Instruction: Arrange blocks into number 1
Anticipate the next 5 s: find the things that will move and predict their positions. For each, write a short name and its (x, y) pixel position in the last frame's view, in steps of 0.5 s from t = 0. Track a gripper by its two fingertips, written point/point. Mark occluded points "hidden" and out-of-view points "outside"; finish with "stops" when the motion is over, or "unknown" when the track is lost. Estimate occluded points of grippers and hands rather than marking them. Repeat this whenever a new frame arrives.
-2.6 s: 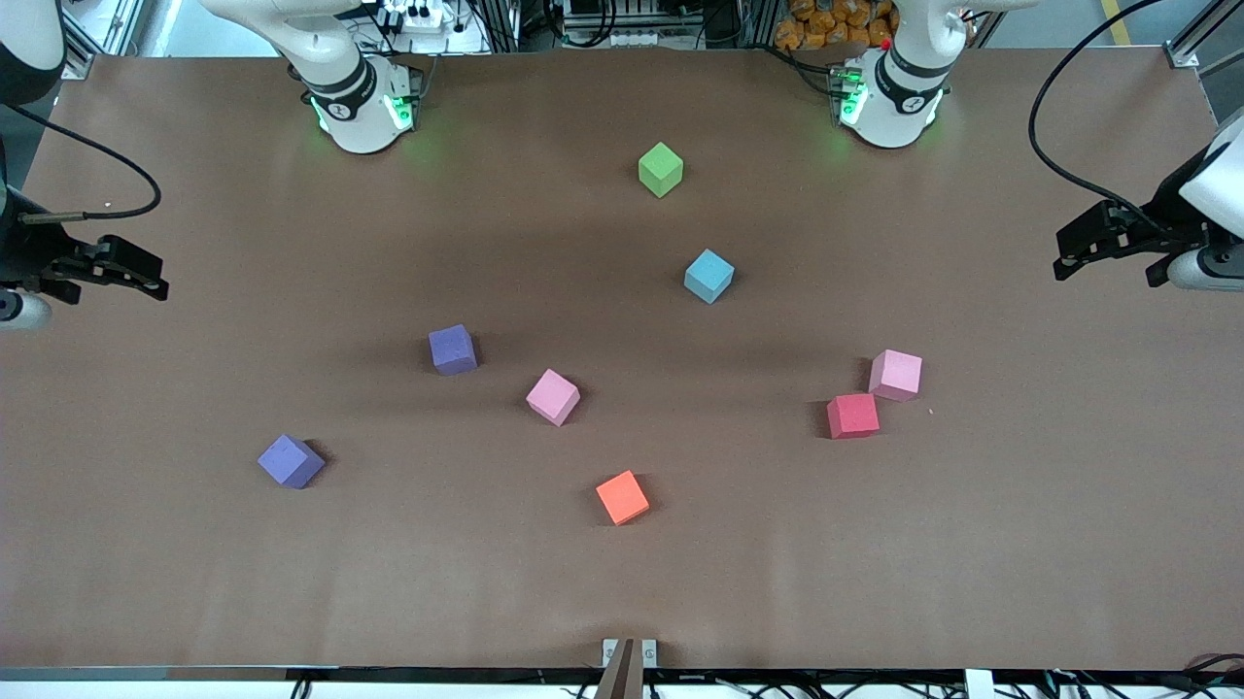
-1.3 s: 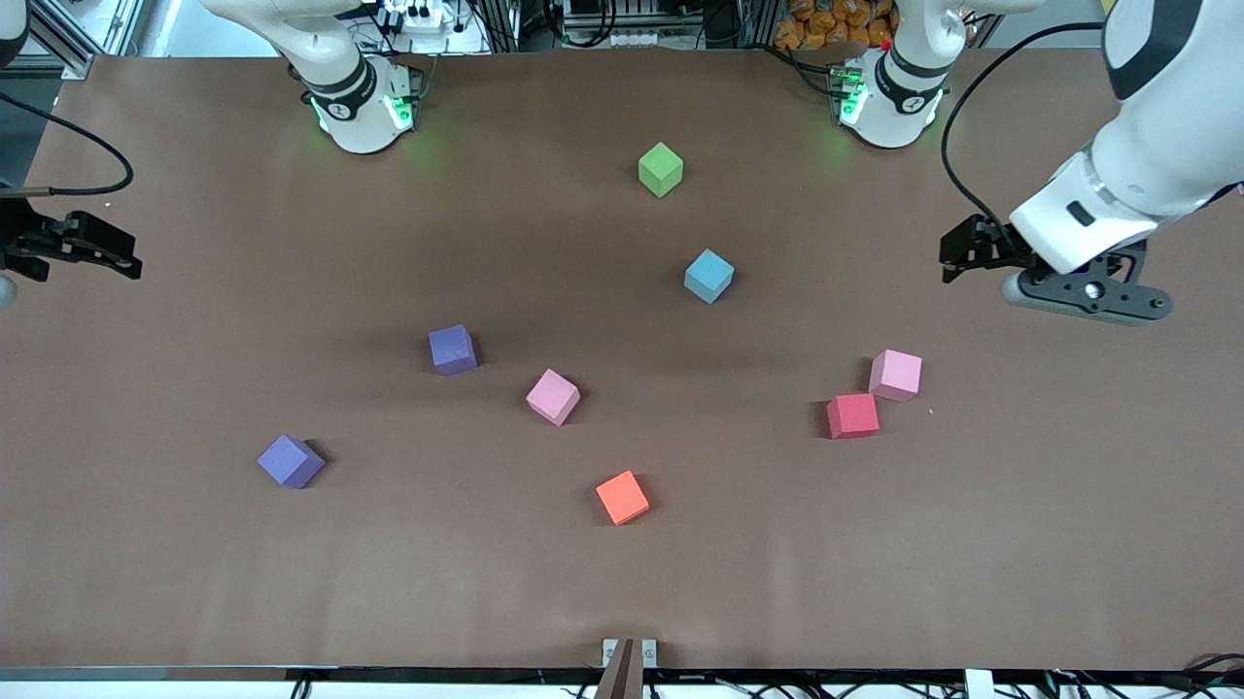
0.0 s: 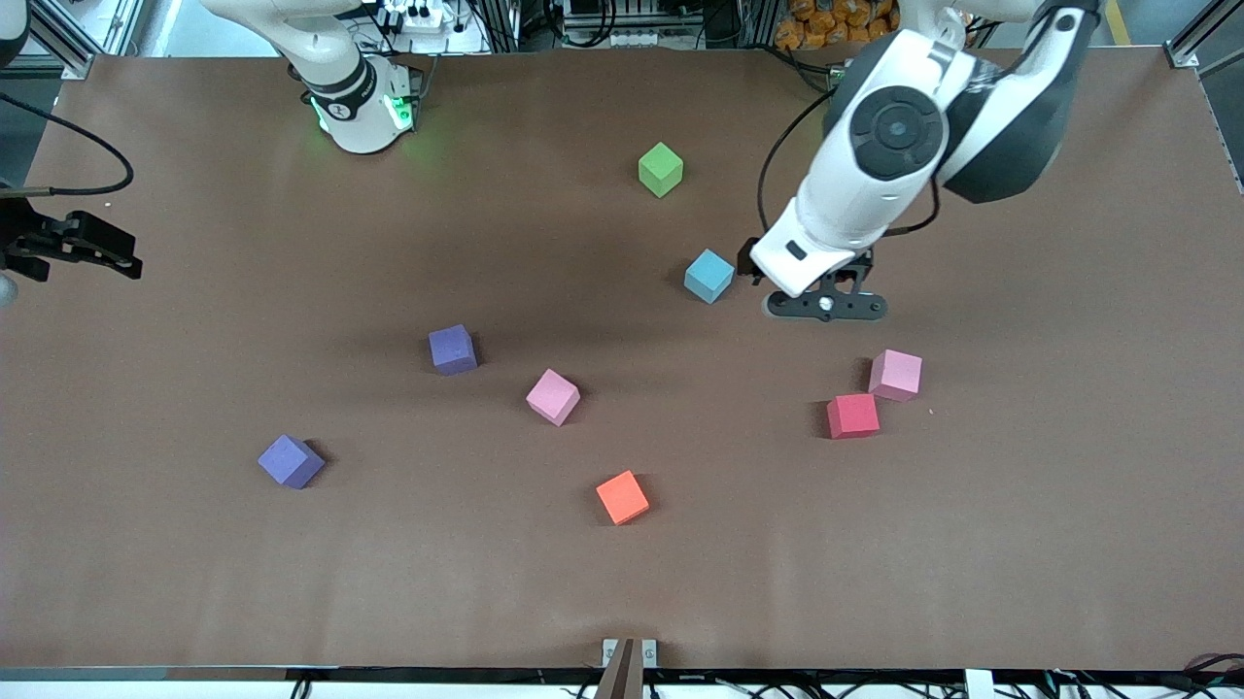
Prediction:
green block: (661, 169) (661, 169) (661, 169) hidden hidden (661, 169) (661, 169) (656, 172) (645, 181) (643, 191) (643, 202)
robot's left gripper: (757, 280)/(824, 282) (710, 264)/(772, 261) (668, 239)/(724, 227) (638, 213)/(687, 193) (632, 191)/(673, 166) (640, 177)/(678, 152) (646, 179)/(683, 154) (645, 174)/(674, 155) (631, 171)/(656, 165) (633, 184)/(659, 185) (635, 195)/(662, 195)
robot's right gripper: (53, 274)/(137, 271) (59, 278)/(143, 276) (82, 298)/(161, 296) (160, 359)/(220, 380) (215, 407)/(259, 438) (238, 423)/(279, 454) (252, 424)/(288, 456) (261, 433)/(295, 466) (262, 435)/(293, 469) (269, 440)/(299, 474) (269, 442)/(301, 474)

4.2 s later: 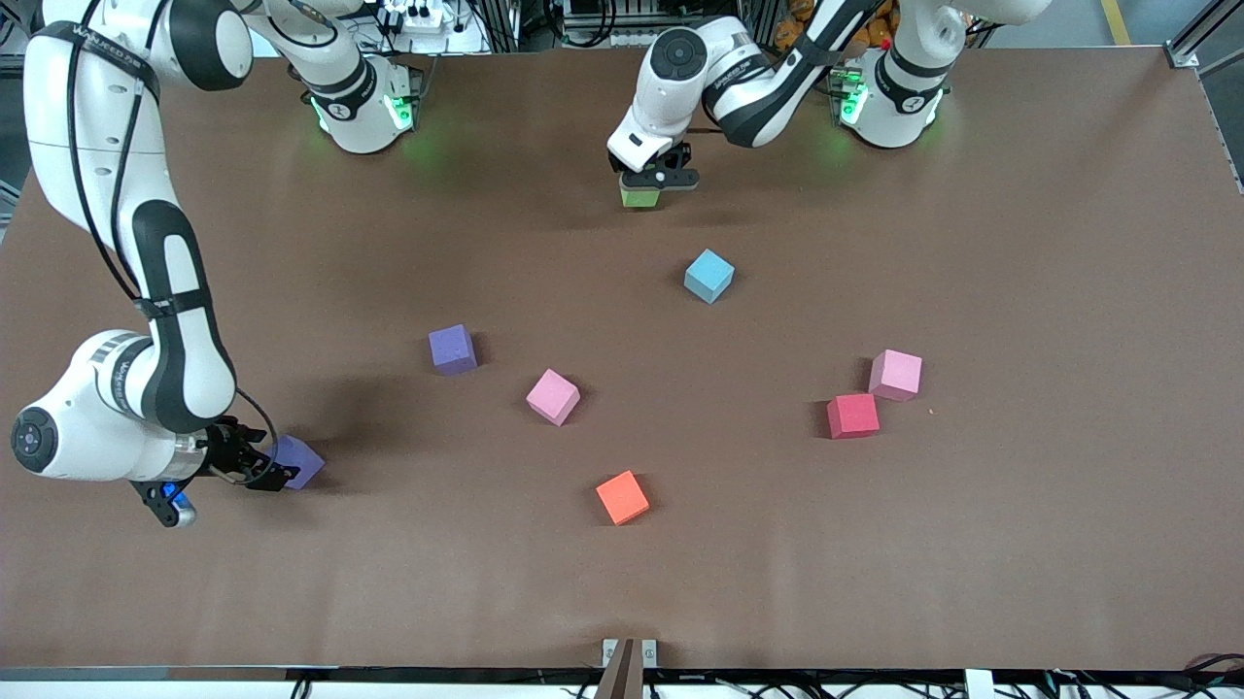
purple block: (293, 462) (293, 462) (293, 462) (302, 466) (312, 470) (362, 436) (431, 385) (500, 334) (553, 294) (598, 258) (629, 238)
light blue block: (709, 276) (709, 276) (709, 276) (709, 276) (709, 276) (709, 276) (709, 276) (709, 276) (723, 289) (742, 308) (808, 346)
robot's left gripper: (628, 176)/(655, 175) (635, 185)/(661, 186) (624, 197)/(663, 196) (607, 198)/(655, 198) (671, 260)/(723, 251) (692, 263)/(736, 237) (708, 288)/(746, 257) (698, 291)/(734, 260) (688, 288)/(723, 257) (717, 312)/(740, 295) (798, 359)/(828, 348)
robot's right gripper: (263, 438)/(293, 472) (271, 440)/(302, 473) (269, 443)/(300, 473) (280, 448)/(304, 470) (290, 456)/(313, 472) (315, 456)/(345, 468) (417, 395)/(452, 400) (487, 333)/(519, 336) (563, 260)/(594, 259) (591, 241)/(622, 239) (616, 234)/(645, 233)

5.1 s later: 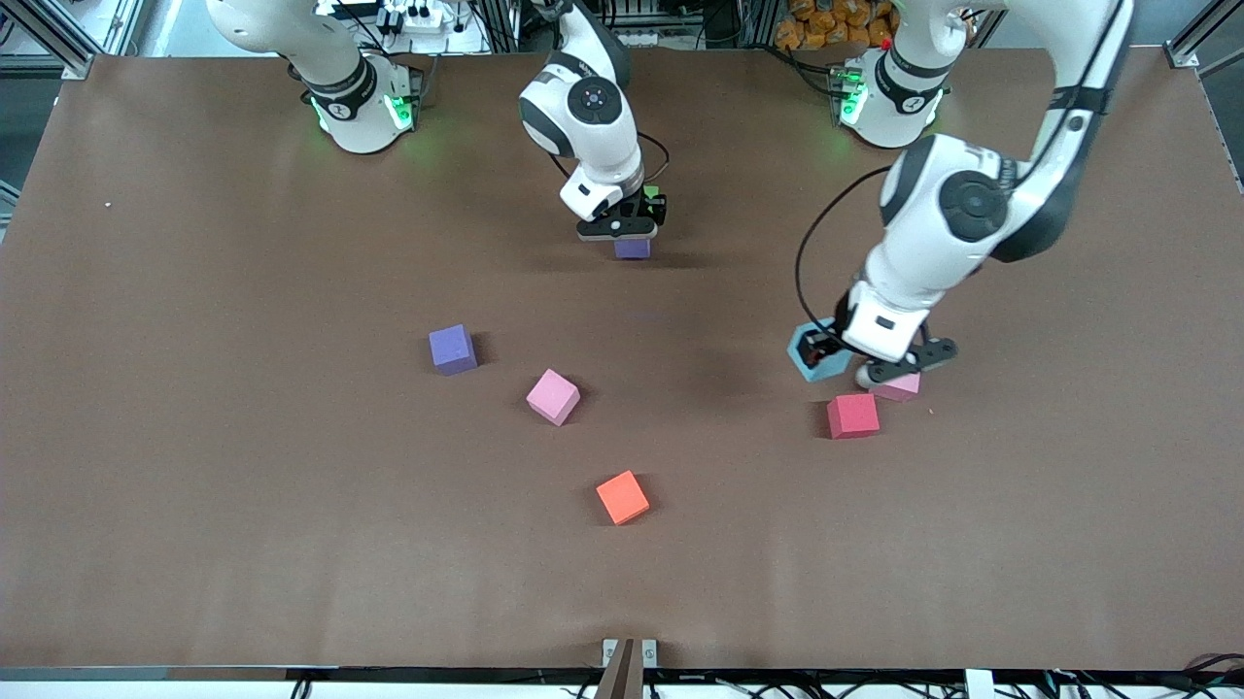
light blue block: (818, 351) (895, 357) (898, 358) (881, 351) (859, 343) (763, 325) hidden hidden hidden hidden hidden
robot's left gripper: (809, 364)/(839, 354) (888, 372)/(924, 366) (887, 372)/(923, 366) (873, 366)/(909, 361) (847, 355)/(883, 352) (749, 322)/(784, 323) (670, 303)/(702, 304) (636, 293)/(666, 291) (630, 281)/(659, 281) (631, 272)/(659, 273) (628, 264)/(655, 265)
robot's right gripper: (618, 233)/(647, 232) (628, 233)/(657, 232) (626, 226)/(664, 224) (615, 239)/(663, 240) (553, 299)/(597, 318) (493, 344)/(527, 374) (492, 368)/(526, 400) (498, 384)/(531, 416) (504, 389)/(538, 419) (520, 394)/(554, 423) (523, 394)/(558, 423)

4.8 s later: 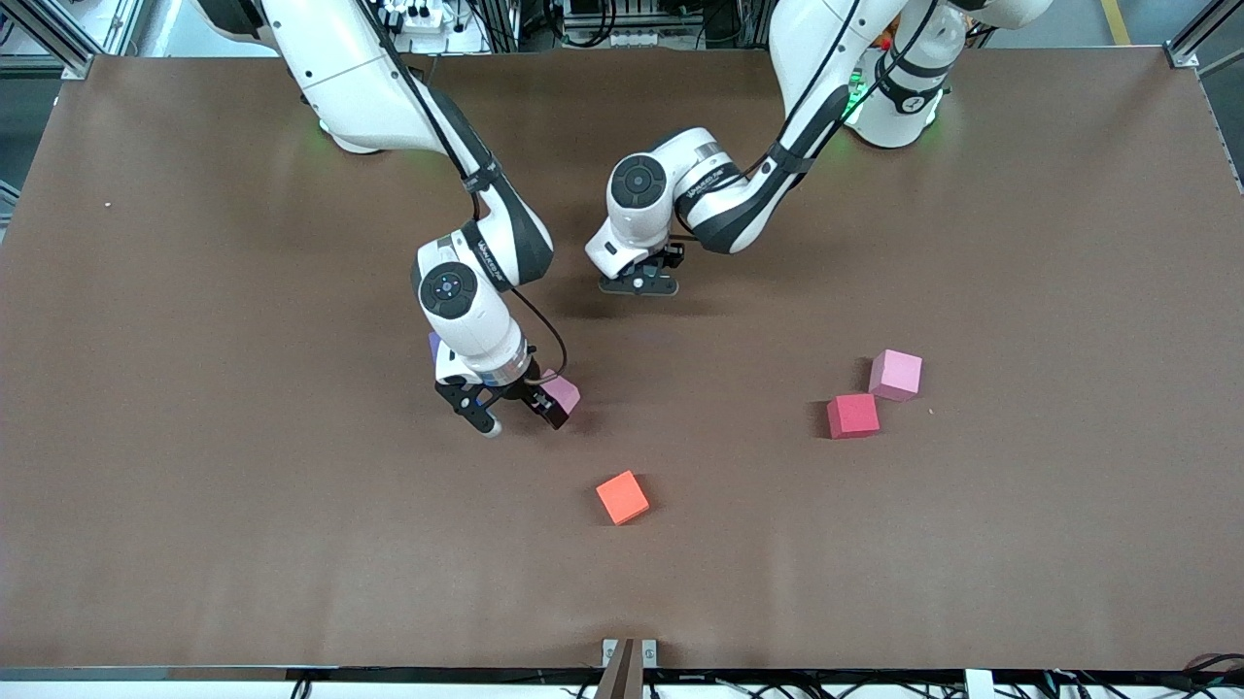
pink block: (552, 398) (553, 399) (555, 400) (558, 402) (605, 375) (638, 330) (641, 304) (641, 290) stops
robot's left gripper: (628, 265)/(656, 266) (624, 264)/(663, 266) (628, 296)/(679, 296) (698, 348)/(754, 345) (808, 396)/(866, 390) (837, 404)/(893, 395) (844, 415)/(897, 404) (836, 414)/(888, 407) (834, 414)/(886, 407) (832, 412)/(882, 405) (839, 426)/(871, 422)
robot's right gripper: (522, 395)/(557, 424) (529, 392)/(564, 420) (535, 389)/(571, 416) (546, 395)/(570, 411) (593, 369)/(622, 374) (627, 330)/(656, 329) (625, 300)/(653, 298) (627, 291)/(655, 288) (631, 286)/(663, 282) (619, 294)/(669, 290) (534, 331)/(587, 332)

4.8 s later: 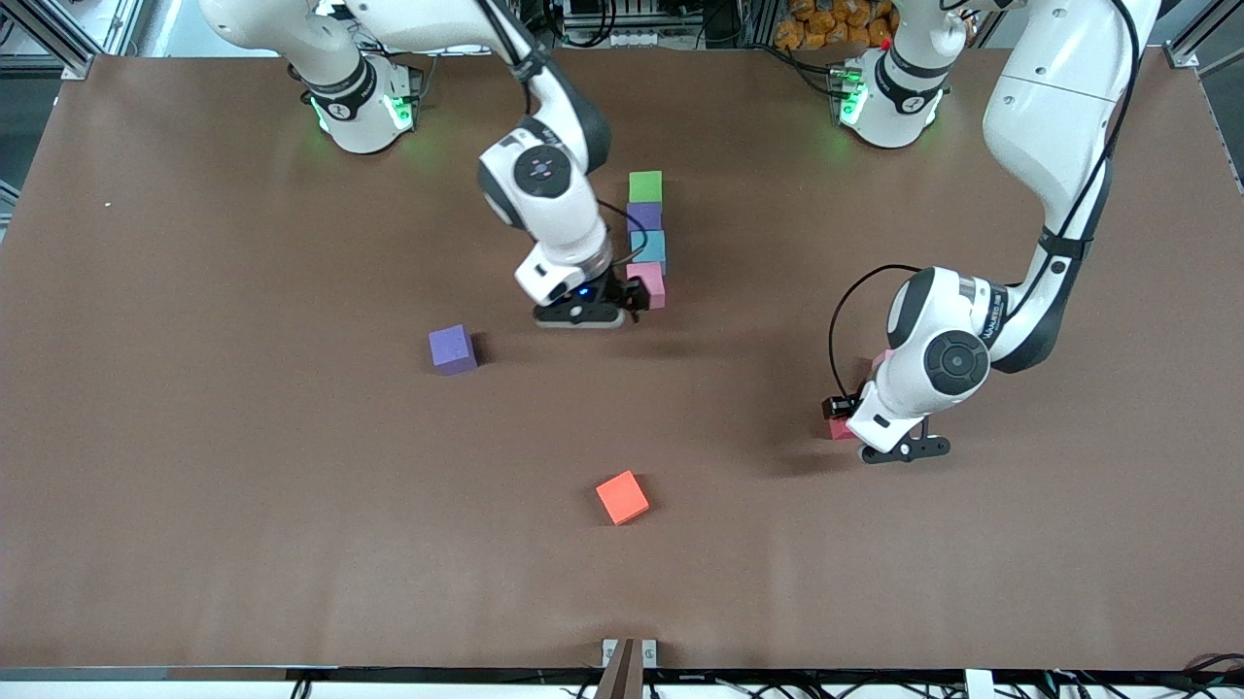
red block: (851, 415) (802, 397) (753, 378) (704, 359) (682, 343) (660, 327) (651, 318) hidden (651, 317) stops
robot's left gripper: (835, 415)/(878, 410) (822, 426)/(856, 423) (745, 395)/(777, 392) (682, 354)/(712, 351) (649, 324)/(677, 322) (637, 313)/(665, 311) (636, 312)/(665, 310) (616, 317)/(668, 315) (675, 346)/(735, 336) (903, 354)/(977, 345) (1030, 291)/(1112, 280)
robot's right gripper: (580, 319)/(631, 319) (465, 327)/(524, 326) (353, 335)/(418, 332) (247, 331)/(316, 328) (124, 312)/(203, 304) (83, 295)/(164, 289) stops

